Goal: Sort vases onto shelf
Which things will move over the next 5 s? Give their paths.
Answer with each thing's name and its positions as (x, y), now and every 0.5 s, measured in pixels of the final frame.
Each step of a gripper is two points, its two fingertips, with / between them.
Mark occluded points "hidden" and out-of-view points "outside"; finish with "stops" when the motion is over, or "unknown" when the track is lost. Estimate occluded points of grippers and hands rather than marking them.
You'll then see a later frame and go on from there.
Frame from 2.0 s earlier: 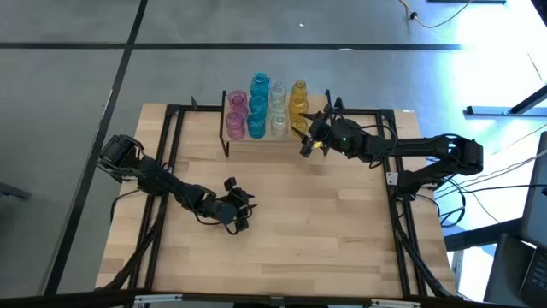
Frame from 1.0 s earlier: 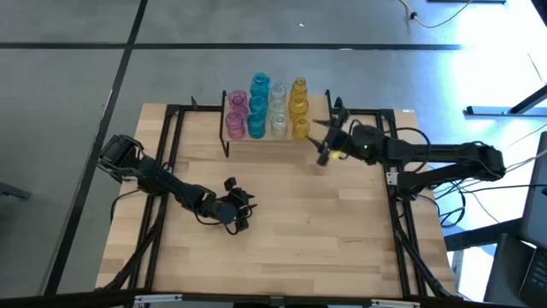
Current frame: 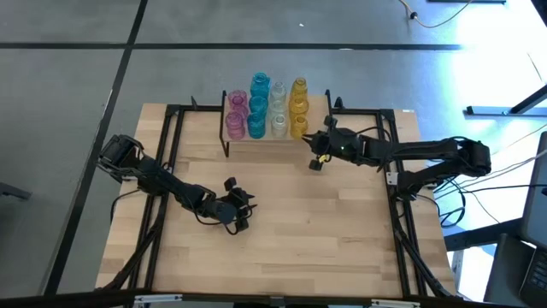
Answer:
robot's left gripper: (255, 198)/(257, 205) (255, 198)/(257, 205) (252, 190)/(252, 191) (232, 174)/(232, 174) (222, 168)/(222, 169) (218, 173)/(218, 173) (214, 169)/(214, 169) stops
robot's right gripper: (303, 137)/(304, 136) (307, 143)/(307, 142) (329, 167)/(329, 166) (340, 169)/(340, 168) stops

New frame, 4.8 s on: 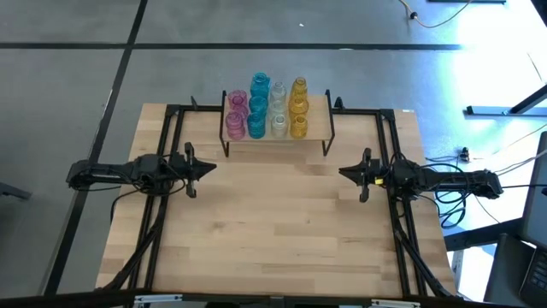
robot's right gripper: (339, 172)/(339, 171) (339, 180)/(339, 179) (340, 186)/(340, 185) stops

